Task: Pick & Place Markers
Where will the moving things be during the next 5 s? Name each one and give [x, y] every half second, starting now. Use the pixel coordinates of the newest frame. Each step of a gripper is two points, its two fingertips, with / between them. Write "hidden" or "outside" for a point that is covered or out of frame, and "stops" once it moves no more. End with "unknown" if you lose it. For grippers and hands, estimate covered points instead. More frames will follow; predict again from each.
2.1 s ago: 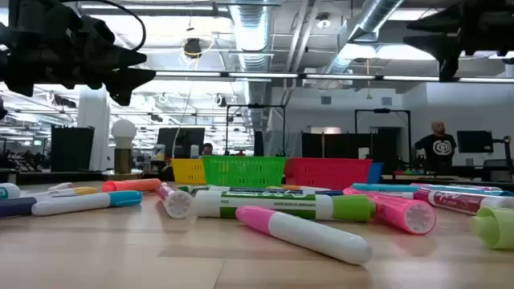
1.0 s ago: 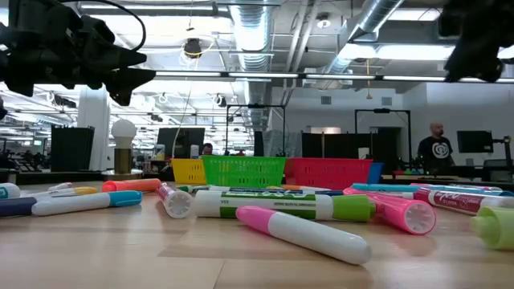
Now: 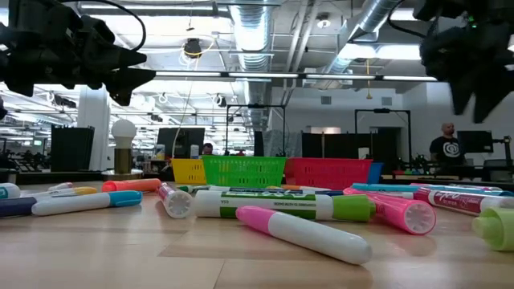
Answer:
robot's right gripper: [455, 115]/[473, 123] [456, 107]/[468, 124] outside outside outside [511, 178]/[501, 183] [495, 189]/[488, 191] [492, 188]/[485, 191] [511, 188]/[504, 192] [506, 207]/[503, 209] outside

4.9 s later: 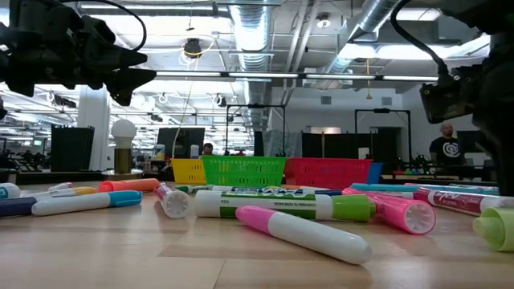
robot's right gripper: outside outside outside outside outside outside outside outside [507, 209]/[506, 209] [510, 210]/[510, 210] [495, 189]/[496, 190]

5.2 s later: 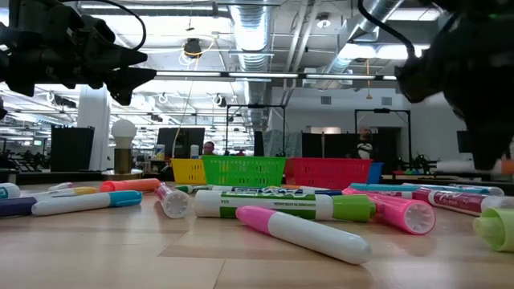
white marker with orange cap: [480, 167] [379, 83] [339, 83] [336, 100] [342, 121] [341, 143] hidden hidden hidden hidden hidden
robot's right gripper: [482, 167]/[483, 168] [363, 84]/[365, 86] [324, 80]/[326, 81] [340, 99]/[341, 99] [338, 125]/[339, 124] [338, 148]/[339, 147] [331, 167]/[332, 166] [343, 170]/[343, 169] [342, 170]/[342, 169] [327, 145]/[328, 144] [323, 85]/[325, 87]

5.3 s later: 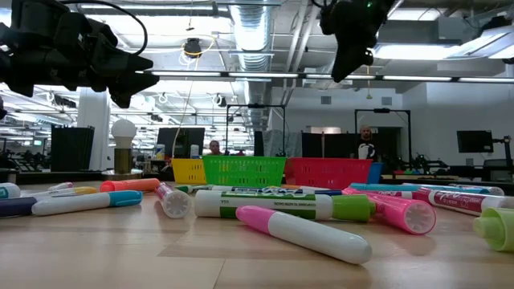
robot's right gripper: [335, 78]/[337, 82] [377, 59]/[379, 66] [407, 43]/[410, 53] [474, 76]/[472, 87] outside outside [499, 209]/[503, 207] [493, 208]/[497, 207] [494, 206]/[495, 206] [493, 210]/[498, 209] [506, 227]/[511, 225]

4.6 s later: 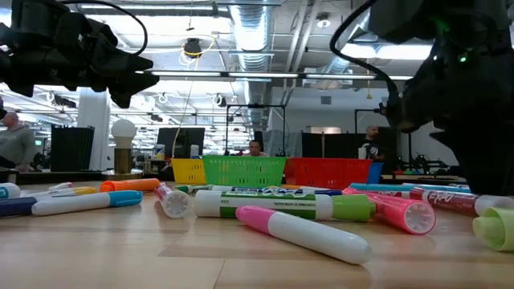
gray marker with black cap: hidden hidden [493, 184] [465, 123] [421, 112] [377, 100] [354, 105] [346, 118] hidden hidden hidden
robot's right gripper: [493, 213]/[499, 212] [501, 219]/[505, 218] [496, 198]/[499, 198] [447, 109]/[449, 110] [383, 87]/[384, 87] [361, 94]/[361, 94] [343, 102]/[343, 102] [342, 131]/[342, 130] [340, 168]/[340, 167] [339, 177]/[339, 177] [336, 177]/[336, 176]

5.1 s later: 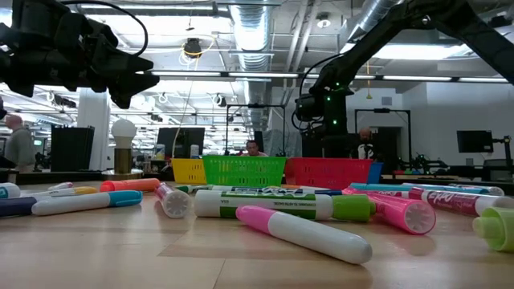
robot's right gripper: [337, 177]/[336, 176] [337, 156]/[336, 156] [314, 124]/[315, 125] [298, 112]/[298, 113] [308, 104]/[309, 107] [312, 93]/[314, 97] [322, 132]/[324, 135] [313, 170]/[316, 169] [301, 176]/[306, 175] [305, 195]/[310, 194] [308, 200]/[312, 199]

